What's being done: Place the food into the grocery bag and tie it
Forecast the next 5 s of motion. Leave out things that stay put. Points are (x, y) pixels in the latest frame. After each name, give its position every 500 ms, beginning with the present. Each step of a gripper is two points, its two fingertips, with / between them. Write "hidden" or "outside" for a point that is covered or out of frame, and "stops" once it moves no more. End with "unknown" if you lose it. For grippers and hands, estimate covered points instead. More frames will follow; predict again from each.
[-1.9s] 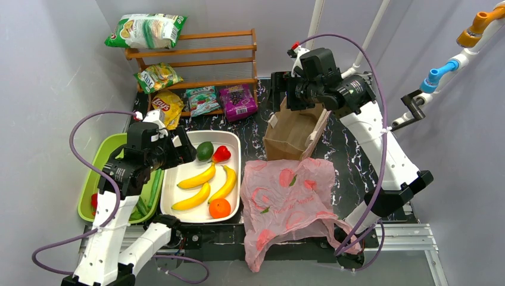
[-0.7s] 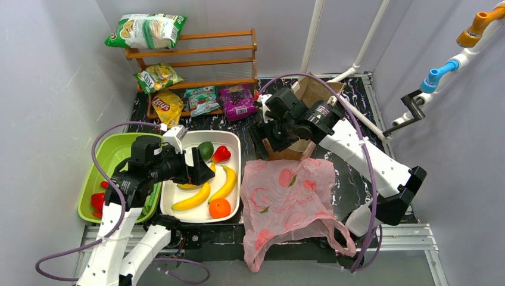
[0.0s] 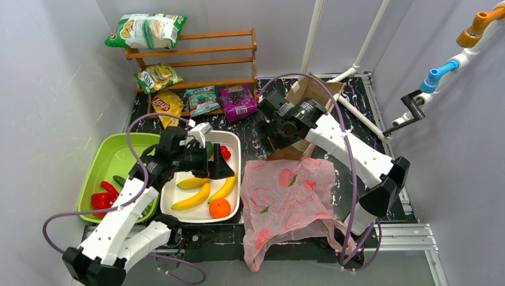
brown burlap tote bag: (303, 119) (303, 119) (307, 120) (309, 121) (312, 122) (325, 124) (338, 123) (342, 121) (341, 118) stops
pink plastic grocery bag: (289, 205) (289, 205) (292, 205) (295, 205) (298, 205) (298, 203) (295, 198) (288, 185) (274, 168) (261, 156) (251, 151)
robot's left gripper: (218, 171)/(234, 173) (235, 171)/(250, 173) (247, 173)/(255, 174) (253, 171)/(267, 172) (269, 169)/(269, 169) (267, 169)/(267, 169) (261, 166)/(262, 166) (258, 142)/(259, 142) (251, 121)/(252, 120) (246, 112)/(247, 111) (236, 109)/(237, 109)
robot's right gripper: (269, 151)/(287, 142) (290, 142)/(290, 142) (308, 145)/(308, 145) (314, 149)/(314, 149) (319, 148)/(319, 148) (349, 158)/(349, 158) (336, 119)/(336, 119) (321, 114)/(342, 117) (304, 130)/(327, 121) (287, 166)/(301, 147) (262, 171)/(271, 152)

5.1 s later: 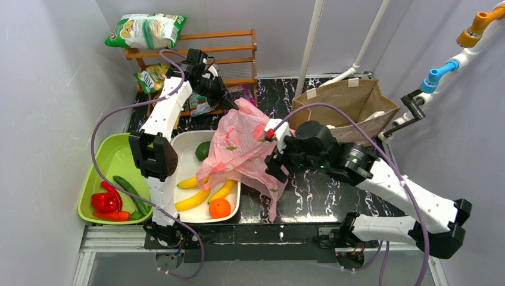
pink plastic grocery bag: (249, 150) (249, 154) (249, 151) (249, 151) (247, 151) (238, 141) (231, 134) (241, 148) stops
robot's left gripper: (238, 109)/(238, 109) (235, 113)/(235, 113) (233, 112)/(233, 111) (233, 111)/(233, 111) (229, 119)/(236, 111) (217, 90)/(232, 75) (199, 84)/(219, 72) (185, 77)/(208, 68) (205, 105)/(220, 110) (207, 116)/(218, 124) (208, 120)/(215, 126)
robot's right gripper: (265, 170)/(275, 151) (250, 175)/(258, 154) (249, 182)/(255, 162) (256, 169)/(256, 168) (246, 152)/(246, 152) (250, 128)/(250, 128) (257, 114)/(257, 114) (253, 113)/(253, 113) (251, 105)/(251, 105) (251, 104)/(251, 104) (246, 110)/(246, 110)

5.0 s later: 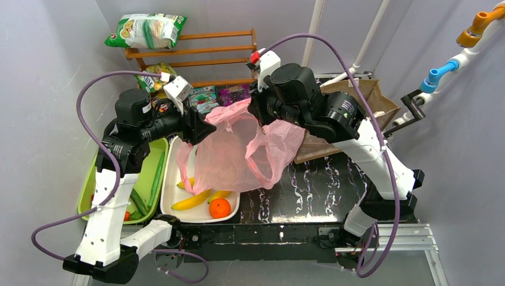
pink plastic grocery bag: (240, 147) (236, 155) (233, 161) (224, 162) (225, 158) (233, 155) (259, 158) (270, 161) stops
robot's left gripper: (206, 117)/(216, 127) (208, 125)/(209, 126) (208, 122)/(209, 123) (209, 118)/(210, 118) (211, 113)/(212, 114) (216, 112)/(217, 112) (210, 101)/(230, 107) (194, 145)/(217, 142) (196, 164)/(217, 167) (198, 164)/(217, 175) (199, 168)/(213, 180)
robot's right gripper: (249, 108)/(249, 108) (242, 118)/(242, 118) (232, 133)/(247, 115) (212, 145)/(227, 124) (215, 130)/(230, 114) (229, 118)/(229, 118) (272, 127)/(272, 127) (283, 134)/(283, 134) stops

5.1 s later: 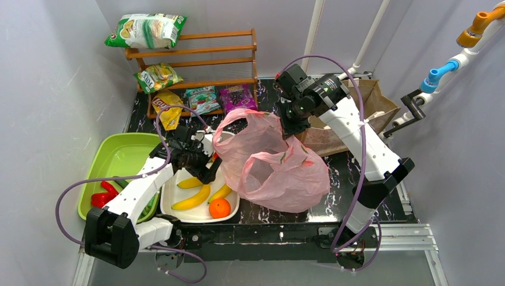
pink plastic grocery bag: (271, 164) (270, 164) (268, 164) (266, 165) (264, 166) (261, 164) (259, 162) stops
yellow banana: (198, 179) (198, 179) (197, 177) (194, 173) (192, 170) (194, 164) (203, 155) (220, 136) (229, 130) hidden hidden
robot's left gripper: (200, 167)/(214, 179) (200, 169)/(212, 180) (206, 174)/(209, 175) (202, 168)/(206, 170) (197, 161)/(202, 163) (195, 158)/(200, 160) (210, 144)/(215, 146) (226, 126)/(230, 127) (239, 124)/(242, 124) (239, 129)/(252, 126) (228, 130)/(245, 128)
robot's right gripper: (285, 137)/(285, 137) (285, 138)/(285, 138) (286, 140)/(286, 140) (283, 141)/(283, 141) (278, 141)/(278, 141) (276, 140)/(276, 140) (273, 140)/(273, 140) stops

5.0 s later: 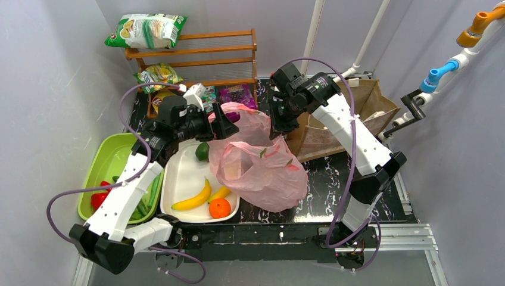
pink plastic grocery bag: (258, 158) (258, 159) (257, 160) (258, 161) (260, 163) (259, 164) (255, 164) (257, 165) (262, 164) (264, 164) (269, 164)
robot's left gripper: (219, 131)/(238, 129) (194, 160)/(217, 156) (192, 175)/(216, 172) (202, 185)/(223, 183) (213, 187)/(234, 189) (206, 196)/(229, 200) (195, 190)/(220, 190) (194, 196)/(216, 196) (202, 201)/(224, 202) (206, 204)/(229, 205) (207, 211)/(226, 214)
robot's right gripper: (271, 137)/(271, 137) (271, 138)/(271, 138) (272, 142)/(272, 142) (271, 143)/(271, 143) (271, 146)/(271, 146) (271, 146)/(271, 146) (271, 146)/(271, 146) (274, 148)/(274, 148) (281, 147)/(281, 147) stops

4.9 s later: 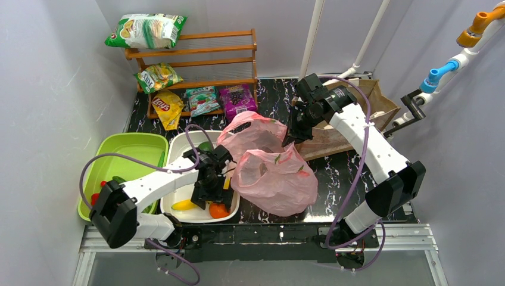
pink plastic grocery bag: (268, 164) (271, 164) (271, 162) (266, 155) (260, 151) (257, 152) (254, 142) (255, 141) (255, 138) (255, 134) (255, 134)
yellow banana: hidden (274, 162) hidden hidden hidden hidden (260, 147) hidden hidden (260, 141) (260, 141)
orange fruit: (219, 209) (217, 209) (210, 198) (213, 166) (244, 120) (242, 127) (247, 123) hidden hidden hidden hidden
robot's left gripper: (205, 209)/(228, 211) (209, 212)/(223, 214) (200, 201)/(216, 203) (204, 167)/(221, 167) (237, 129)/(254, 128) (234, 133)/(249, 132) (239, 132)/(253, 131) (226, 135)/(252, 134) (195, 125)/(222, 121) (145, 163)/(171, 149) (133, 187)/(153, 169)
robot's right gripper: (283, 145)/(283, 145) (286, 146)/(286, 146) (287, 145)/(287, 145) (282, 137)/(282, 137) (279, 129)/(279, 129) (270, 132)/(270, 132) (264, 117)/(264, 117) (265, 119)/(265, 119) (266, 111)/(266, 111) (270, 112)/(270, 112) (272, 114)/(272, 114)

